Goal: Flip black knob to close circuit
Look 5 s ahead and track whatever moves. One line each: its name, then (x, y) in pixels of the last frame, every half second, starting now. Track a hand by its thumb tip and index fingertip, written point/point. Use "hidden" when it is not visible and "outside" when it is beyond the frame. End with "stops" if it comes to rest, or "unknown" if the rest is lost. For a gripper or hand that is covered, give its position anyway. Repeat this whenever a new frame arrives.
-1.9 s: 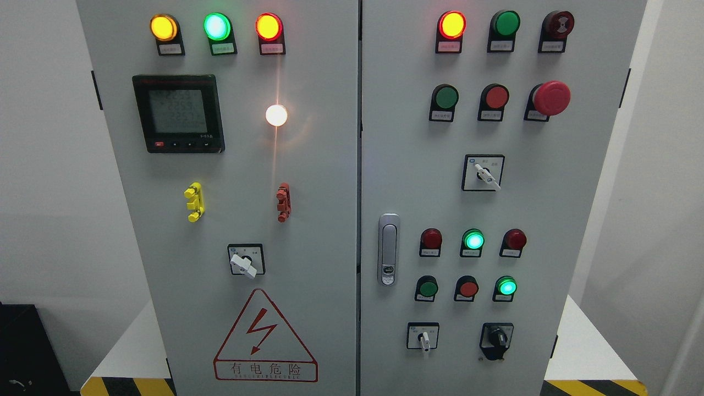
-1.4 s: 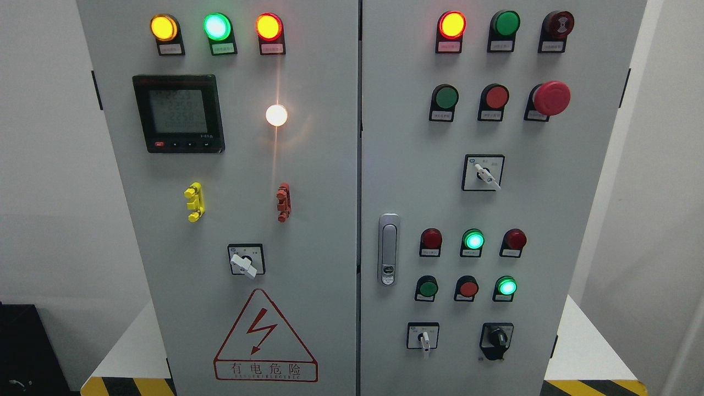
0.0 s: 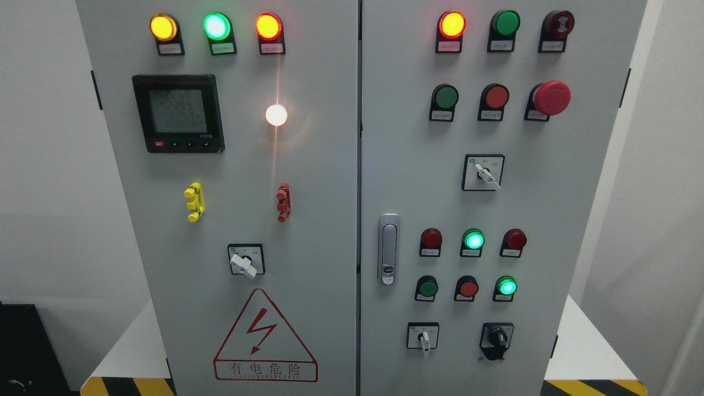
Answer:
five-fingered robot hand: outside outside outside outside outside outside (475, 393)/(520, 384) (471, 377)/(516, 370) (471, 365)/(515, 358) (476, 357)/(520, 352) (483, 356)/(527, 351)

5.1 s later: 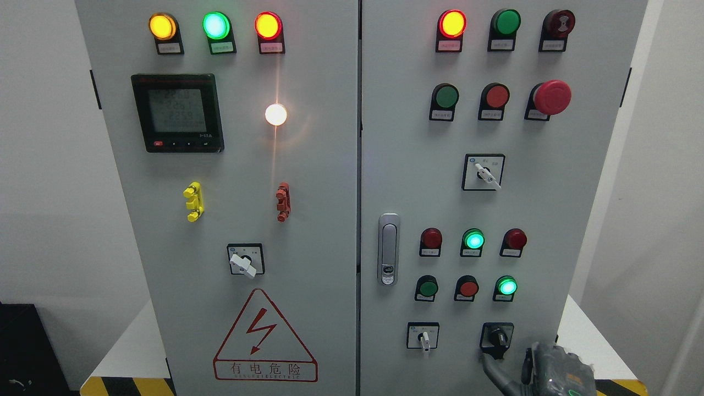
five-fingered robot hand: (485, 356)/(529, 351) (488, 355)/(533, 351) (489, 354)/(535, 351) (488, 350)/(532, 347) (492, 351)/(538, 348) (502, 355)/(545, 348) (504, 355)/(547, 346) (498, 352)/(544, 345) (489, 353)/(535, 347) (482, 359)/(527, 353) (481, 367)/(526, 362)

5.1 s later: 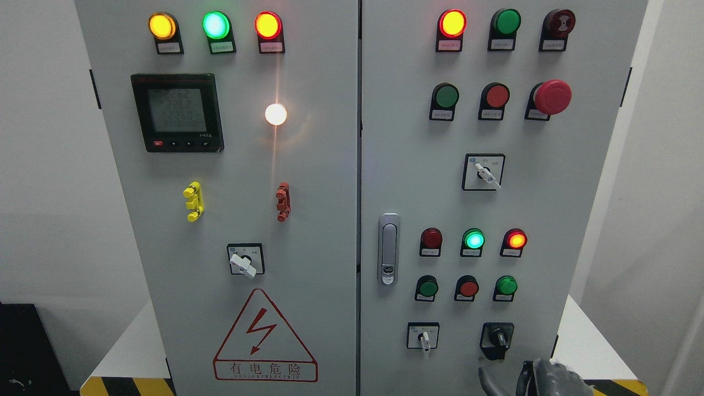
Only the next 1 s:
five-fingered robot hand: (481, 370)/(526, 364) (492, 376)/(520, 383) (514, 381)/(544, 389)

